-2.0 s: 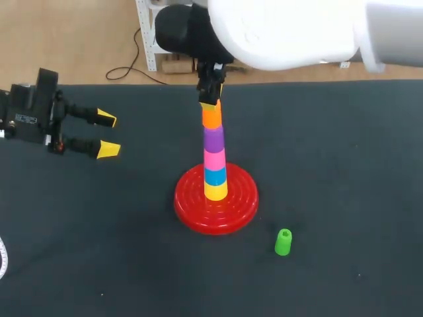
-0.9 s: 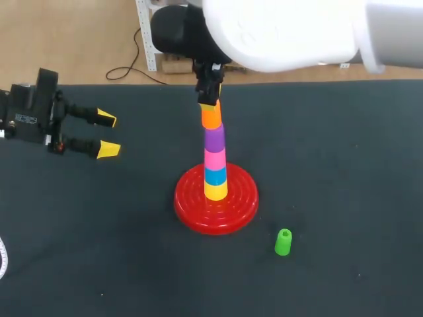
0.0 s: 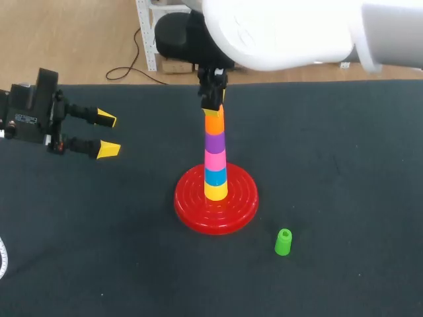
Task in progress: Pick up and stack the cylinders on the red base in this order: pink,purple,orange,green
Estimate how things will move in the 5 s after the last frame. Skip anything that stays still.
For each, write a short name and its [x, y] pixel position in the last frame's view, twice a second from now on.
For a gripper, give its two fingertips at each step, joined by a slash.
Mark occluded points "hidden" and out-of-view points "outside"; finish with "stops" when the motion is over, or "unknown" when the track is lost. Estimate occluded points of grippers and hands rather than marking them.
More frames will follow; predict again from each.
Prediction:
robot's right gripper: [214, 114]/[217, 103] [214, 117]/[218, 107] [210, 105]/[217, 82] [239, 142]/[250, 103] [264, 182]/[274, 143] [265, 182]/[275, 143] [276, 198]/[282, 155] [301, 229]/[309, 184] [303, 243]/[311, 201] [295, 251]/[303, 211] [295, 248]/[302, 207]

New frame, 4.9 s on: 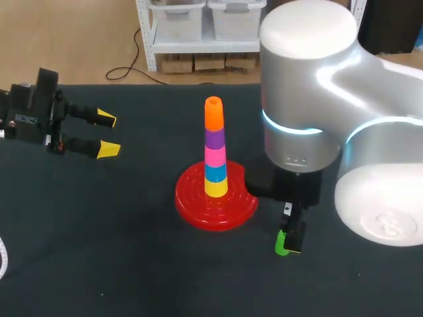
robot's right gripper: [295, 248]/[302, 207] [293, 247]/[302, 206] [288, 246]/[295, 205] [288, 244]/[295, 203] [283, 239]/[289, 199] [291, 254]/[296, 213] [285, 247]/[288, 221] [283, 245]/[286, 226] [284, 243]/[286, 225] stops

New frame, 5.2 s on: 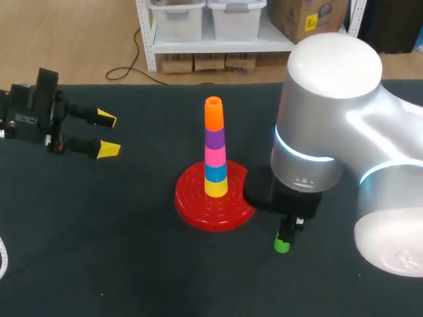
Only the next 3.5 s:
green cylinder: [283, 240] [280, 195] [276, 129] [249, 89] [222, 85] [211, 85] [213, 89] [215, 91]
robot's right gripper: [285, 237]/[286, 227] [283, 193]/[283, 182] [280, 125]/[280, 113] [252, 84]/[251, 72] [224, 81]/[222, 70] [213, 80]/[212, 69] [216, 86]/[214, 77] [215, 84]/[214, 75]

